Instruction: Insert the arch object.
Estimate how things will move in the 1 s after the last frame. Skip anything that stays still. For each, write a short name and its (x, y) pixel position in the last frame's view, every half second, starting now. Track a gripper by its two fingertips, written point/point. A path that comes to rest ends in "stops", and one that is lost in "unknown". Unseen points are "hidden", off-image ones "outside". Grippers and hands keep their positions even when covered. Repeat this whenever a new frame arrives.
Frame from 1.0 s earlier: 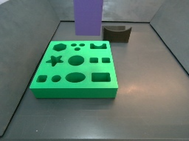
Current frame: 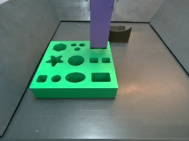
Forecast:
purple arch block: (100, 19) (100, 27) (102, 34)
robot gripper: (89, 11)/(114, 11) (89, 15)/(112, 16) (92, 23)/(114, 24)

